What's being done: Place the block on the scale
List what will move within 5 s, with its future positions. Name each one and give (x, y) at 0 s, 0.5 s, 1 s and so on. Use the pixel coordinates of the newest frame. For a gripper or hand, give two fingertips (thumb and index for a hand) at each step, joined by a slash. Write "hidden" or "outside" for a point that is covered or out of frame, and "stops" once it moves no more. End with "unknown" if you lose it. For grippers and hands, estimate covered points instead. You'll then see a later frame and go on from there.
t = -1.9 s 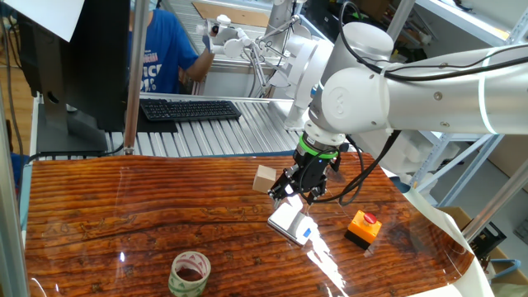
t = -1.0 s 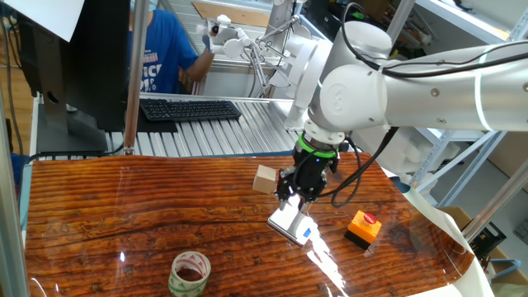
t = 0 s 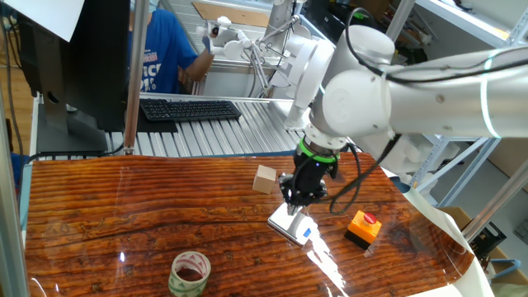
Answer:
operator's gloved hand: (212, 31)/(206, 25) (212, 31)/(206, 25) (211, 29)/(206, 23) (211, 26)/(205, 20) (210, 25)/(205, 19) (210, 24)/(204, 18) stops
gripper: (290, 217)/(290, 217) (289, 217)/(289, 217) (282, 204)/(282, 204) (279, 194)/(279, 194) (275, 186)/(275, 186) (271, 178)/(271, 178) (268, 179)/(268, 179) stops

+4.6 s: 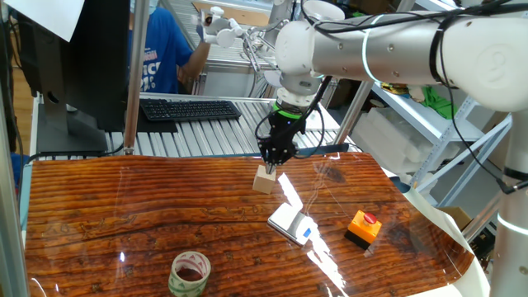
operator's gloved hand: (207, 20)/(202, 14) (208, 22)/(203, 16) (209, 27)/(204, 21) (209, 31)/(204, 26) (210, 33)/(204, 27) (210, 32)/(204, 26) (211, 30)/(205, 24) (211, 29)/(205, 23) (212, 31)/(206, 26) stops
gripper: (268, 175)/(268, 175) (268, 174)/(268, 174) (269, 176)/(269, 176) (268, 175)/(268, 175) (268, 174)/(268, 174) (266, 169)/(266, 169) (263, 153)/(263, 153) (269, 155)/(269, 155) (269, 159)/(269, 159) (268, 163)/(268, 163) (265, 166)/(270, 167)

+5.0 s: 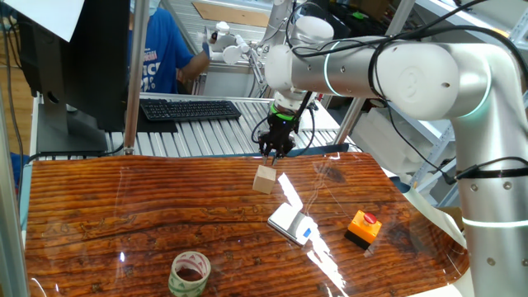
gripper: (265, 165)/(270, 166) (263, 166)/(272, 167) (258, 166)/(275, 170) (257, 167)/(275, 171) (254, 168)/(277, 173) (254, 170)/(277, 175) (254, 172)/(277, 178) (254, 173)/(276, 179) (257, 175)/(273, 179) (257, 175)/(273, 179) (258, 170)/(275, 174)

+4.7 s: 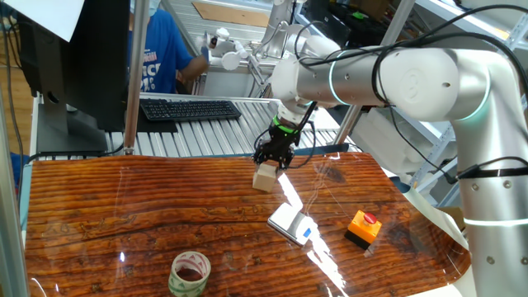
wooden block: (265, 177) (268, 178) (273, 181) (277, 185) stops
gripper: (257, 172)/(273, 176) (260, 169)/(277, 173) (265, 178)/(282, 181) (270, 183)/(287, 186) stops

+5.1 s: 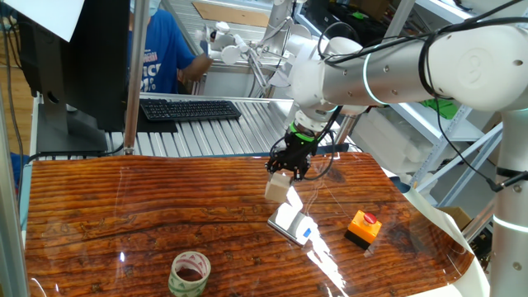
wooden block: (277, 187) (277, 187) (277, 187) (277, 187) (284, 193) (289, 197) (293, 202) (296, 208) (297, 210) stops
gripper: (270, 182)/(287, 187) (270, 181)/(287, 187) (270, 182)/(287, 187) (271, 182)/(288, 188) (279, 186)/(296, 192) (283, 194)/(300, 200) (290, 203)/(307, 210) (291, 202)/(308, 211) stops

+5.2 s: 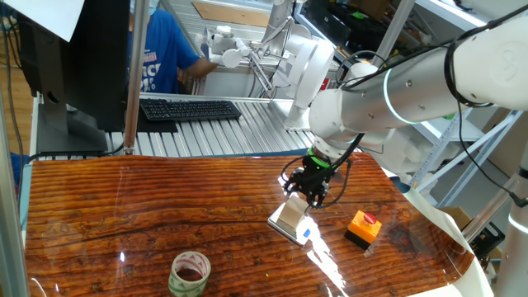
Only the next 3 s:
operator's gloved hand: (212, 37)/(207, 31) (212, 37)/(207, 31) (212, 37)/(207, 31) (212, 37)/(206, 31) (212, 35)/(206, 29) (212, 30)/(207, 23) (212, 24)/(207, 16)
gripper: (288, 203)/(304, 213) (288, 203)/(304, 213) (288, 203)/(304, 213) (288, 204)/(304, 213) (286, 201)/(306, 214) (286, 193)/(314, 208) (291, 191)/(314, 200)

